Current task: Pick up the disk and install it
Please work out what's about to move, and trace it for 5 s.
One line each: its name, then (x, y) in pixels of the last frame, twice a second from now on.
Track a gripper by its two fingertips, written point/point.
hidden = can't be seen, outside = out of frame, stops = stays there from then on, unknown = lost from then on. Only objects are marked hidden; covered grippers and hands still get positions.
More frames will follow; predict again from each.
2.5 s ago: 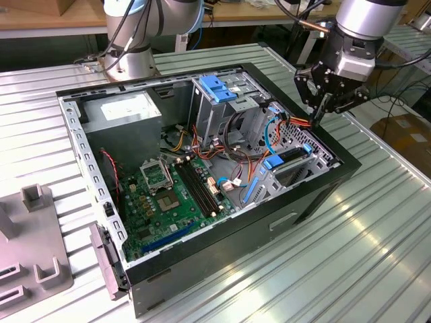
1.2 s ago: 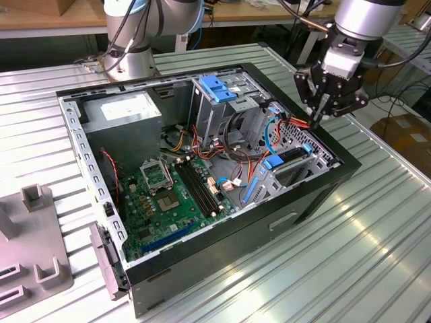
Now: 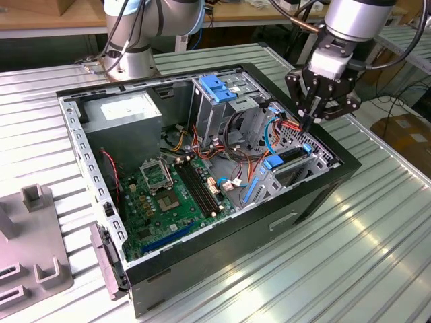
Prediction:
gripper: (304, 125)/(307, 126) (304, 126)/(307, 127) (304, 126)/(307, 128) (302, 127)/(305, 129) (301, 128)/(304, 130) (301, 129)/(303, 131) (298, 130)/(301, 132) (298, 131)/(301, 133) stops

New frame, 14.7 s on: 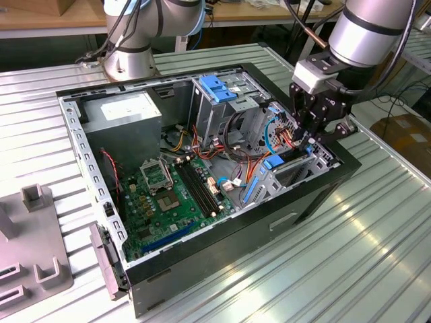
gripper: (298, 138)/(305, 146) (301, 142)/(301, 142) (301, 142)/(301, 142) (301, 142)/(301, 142) (302, 139)/(302, 139) (305, 134)/(305, 134) (306, 129)/(306, 129) (304, 128)/(304, 128) (298, 124)/(298, 124) (292, 118)/(292, 118) (284, 111)/(284, 111)

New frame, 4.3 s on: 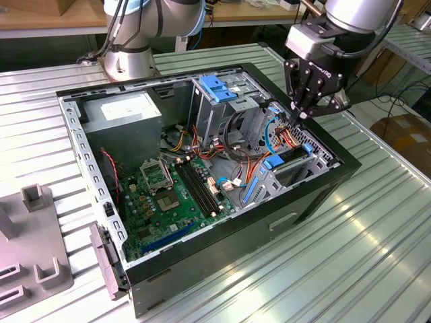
gripper: (294, 121)/(294, 121) (286, 114)/(286, 114) (282, 107)/(282, 107) (279, 107)/(279, 107) (276, 105)/(283, 112) (276, 107)/(284, 114) (275, 109)/(282, 116) (279, 115)/(280, 115) (280, 116)/(280, 116) (279, 116)/(282, 119) (281, 119)/(284, 121)

